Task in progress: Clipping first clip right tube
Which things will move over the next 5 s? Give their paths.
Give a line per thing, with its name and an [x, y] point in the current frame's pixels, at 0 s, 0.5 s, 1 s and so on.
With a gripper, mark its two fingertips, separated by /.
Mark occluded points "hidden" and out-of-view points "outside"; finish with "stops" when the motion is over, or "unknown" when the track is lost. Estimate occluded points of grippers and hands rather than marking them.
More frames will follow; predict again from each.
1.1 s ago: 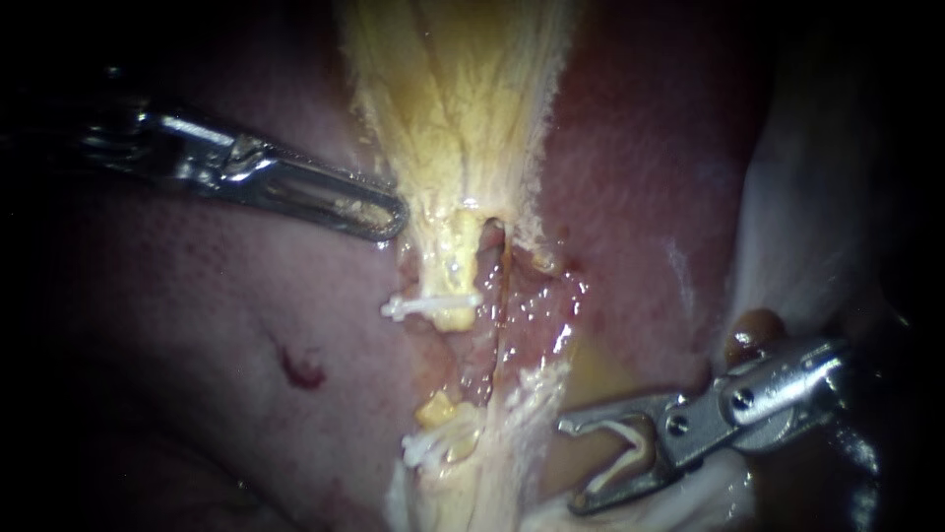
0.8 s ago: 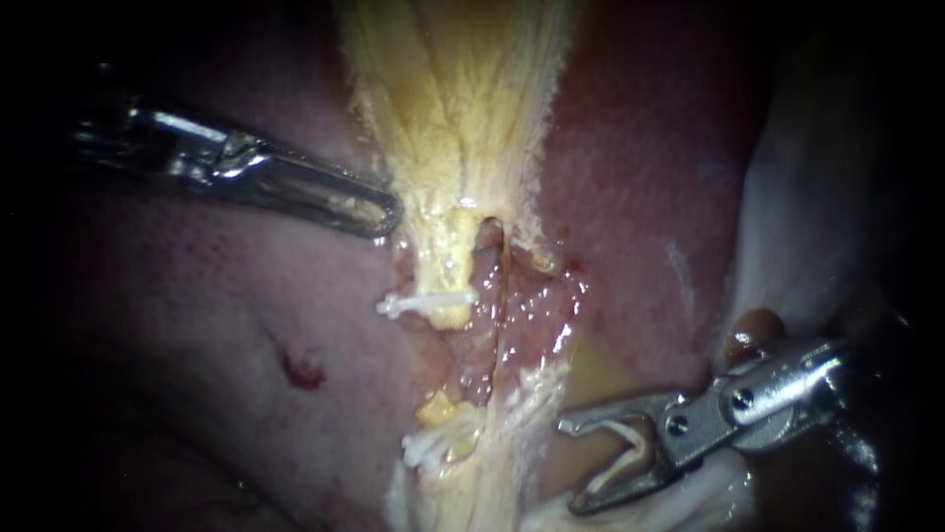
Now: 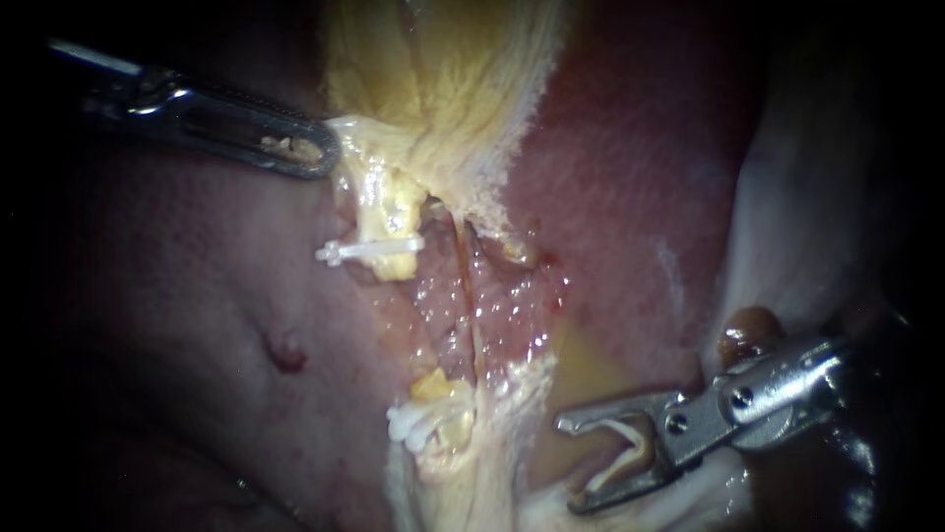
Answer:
white V-shaped surgical clip: [616, 454] [598, 429] [579, 392] [543, 365] [515, 350] [500, 361] [489, 383] [478, 401] [475, 412] [472, 414] [467, 407]
right gripper: [560, 423]/[573, 504] [542, 399]/[557, 482] [529, 365]/[534, 448] [500, 340]/[501, 417] [473, 326]/[471, 401] [449, 337]/[453, 413] [431, 366]/[447, 438] [414, 386]/[440, 457] [409, 397]/[437, 469] [410, 405]/[433, 466] [409, 410]/[420, 444]

